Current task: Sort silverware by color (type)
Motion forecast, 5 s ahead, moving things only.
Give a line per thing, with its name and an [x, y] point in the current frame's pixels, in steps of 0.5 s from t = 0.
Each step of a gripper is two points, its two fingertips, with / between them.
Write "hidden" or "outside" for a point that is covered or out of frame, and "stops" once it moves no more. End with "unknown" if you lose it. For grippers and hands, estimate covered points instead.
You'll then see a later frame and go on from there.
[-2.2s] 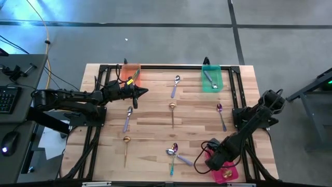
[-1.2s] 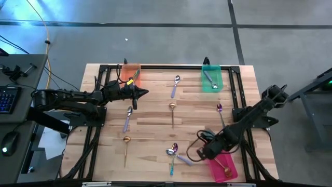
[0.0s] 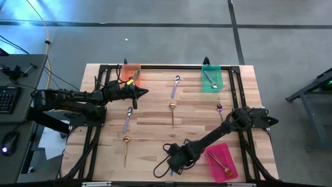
silver spoon with lavender handle: hidden hidden [179, 155] [183, 127] [198, 93] [210, 77] stops
robot's left gripper: [149, 91]/[149, 91] [149, 91]/[149, 91] [149, 91]/[149, 91] [149, 91]/[149, 91] [149, 91]/[149, 91] [149, 90]/[149, 90] [148, 89]/[148, 89] [148, 89]/[148, 89] [148, 91]/[148, 91] [150, 96]/[150, 96] [155, 96]/[155, 96]
robot's right gripper: [178, 160]/[181, 155] [181, 157]/[181, 157] [179, 155]/[179, 155] [182, 127]/[182, 127] [202, 93]/[202, 93] [210, 78]/[211, 78] [210, 80]/[211, 79] [207, 79]/[208, 78] [197, 84]/[197, 84] [197, 92]/[197, 92] [196, 97]/[196, 97]

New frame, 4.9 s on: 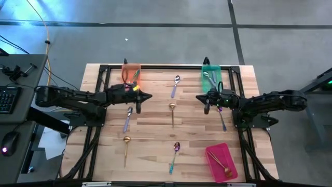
gold spoon: [173, 113] [173, 113] [173, 113] [173, 113] [173, 114] [174, 115] [176, 114] [178, 114] [177, 117] stops
robot's left gripper: [153, 96]/[153, 96] [164, 94]/[165, 95] [171, 91]/[173, 94] [172, 97]/[174, 100] [170, 110]/[173, 113] [171, 109]/[174, 112] [175, 108]/[178, 111] [178, 110]/[179, 112] [177, 112]/[178, 113] [176, 112]/[179, 115] [176, 112]/[179, 115]

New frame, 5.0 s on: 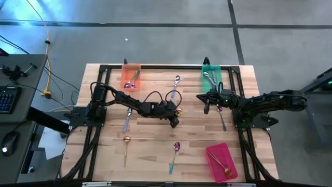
gold spoon: [176, 119] [174, 119] [173, 112] [173, 105] [172, 99] [172, 100] [177, 100] [190, 108] [204, 130] [215, 147] hidden
robot's left gripper: [176, 112]/[179, 115] [172, 113]/[173, 114] [172, 112]/[172, 112] [176, 102]/[176, 102] [174, 97]/[174, 97] [175, 99]/[175, 99] [173, 96]/[173, 98] [169, 99]/[169, 99] [168, 100]/[168, 100] [169, 102]/[169, 102] [170, 99]/[170, 99]
robot's right gripper: [196, 96]/[196, 96] [196, 96]/[196, 96] [196, 97]/[196, 97] [189, 100]/[190, 99] [174, 103]/[175, 98] [166, 102]/[166, 100] [170, 102]/[170, 102] [189, 105]/[189, 105] [200, 127]/[200, 127] [216, 157]/[216, 157] [220, 166]/[220, 166]

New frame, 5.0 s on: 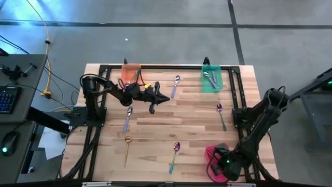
silver spoon with lavender handle: [175, 86] [175, 86] [175, 86] [175, 86] [175, 86] [175, 86] [177, 91] [180, 99] [180, 101] stops
robot's left gripper: [170, 99]/[170, 99] [170, 99]/[170, 99] [171, 96]/[171, 96] [177, 96]/[177, 96] [173, 91]/[174, 93] [171, 89]/[175, 92] [169, 92]/[170, 95] [172, 101]/[172, 101] [171, 105]/[171, 105] [168, 104]/[168, 104] [163, 104]/[163, 104]
robot's right gripper: [220, 166]/[220, 166] [220, 165]/[220, 165] [223, 162]/[225, 161] [206, 135]/[206, 135] [194, 119]/[194, 119] [192, 114]/[192, 114] [192, 114]/[192, 114] [193, 116]/[193, 116] [187, 112]/[189, 109] [183, 104]/[184, 99] [183, 105]/[184, 101]

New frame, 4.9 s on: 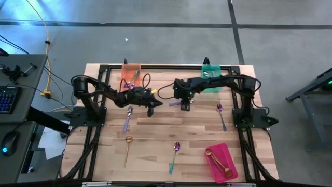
silver spoon with lavender handle: [181, 103] [183, 103] [192, 96] [208, 78] [209, 78] [207, 78] stops
robot's left gripper: [163, 104]/[163, 104] [164, 101]/[164, 101] [164, 100]/[164, 100] [164, 102]/[164, 102] [164, 102]/[164, 102] [164, 102]/[164, 102] [164, 103]/[164, 103] [163, 107]/[163, 107] [161, 106]/[161, 106] [148, 109]/[148, 109] [146, 116]/[146, 117]
robot's right gripper: [182, 104]/[183, 100] [185, 106]/[185, 106] [188, 103]/[188, 103] [209, 76]/[209, 76] [208, 77]/[208, 77] [206, 80]/[207, 80] [206, 77]/[207, 77] [191, 83]/[191, 83] [192, 93]/[192, 93] [195, 96]/[195, 96] [195, 96]/[195, 96]

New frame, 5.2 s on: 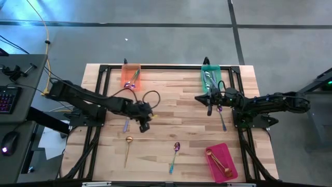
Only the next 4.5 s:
iridescent spoon: [174, 157] [174, 157] [174, 157] [174, 157] [173, 156] [163, 136] [145, 99] [131, 72] [132, 76] [134, 78]
robot's left gripper: [150, 119]/[151, 120] [168, 131]/[168, 134] [176, 139]/[174, 144] [179, 142]/[178, 147] [177, 146]/[177, 147] [169, 127]/[169, 127] [139, 84]/[139, 84] [127, 59]/[127, 59] [130, 64]/[130, 64] [130, 60]/[131, 62]

